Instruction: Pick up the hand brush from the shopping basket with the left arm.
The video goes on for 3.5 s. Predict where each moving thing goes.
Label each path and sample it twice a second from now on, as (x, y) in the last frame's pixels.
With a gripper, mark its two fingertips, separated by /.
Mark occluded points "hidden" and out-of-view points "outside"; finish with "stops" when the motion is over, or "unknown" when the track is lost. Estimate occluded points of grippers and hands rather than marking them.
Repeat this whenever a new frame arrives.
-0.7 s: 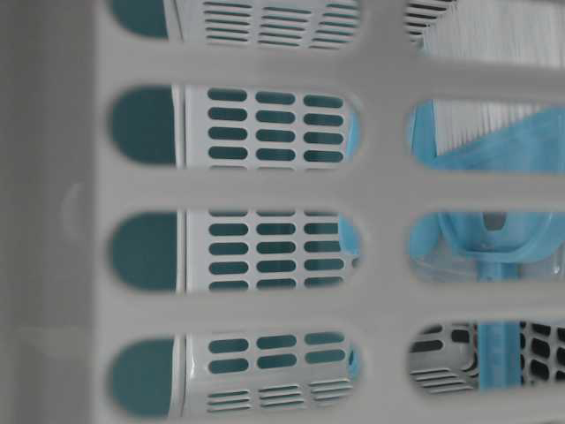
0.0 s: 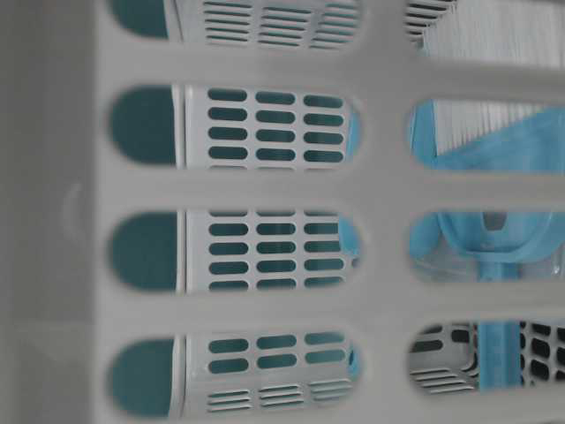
black robot gripper: outside outside (230, 357)/(215, 328) (426, 375)/(393, 338) (562, 377)/(519, 342) (563, 373)/(545, 346) (563, 370)/(551, 346) (563, 367)/(557, 347)

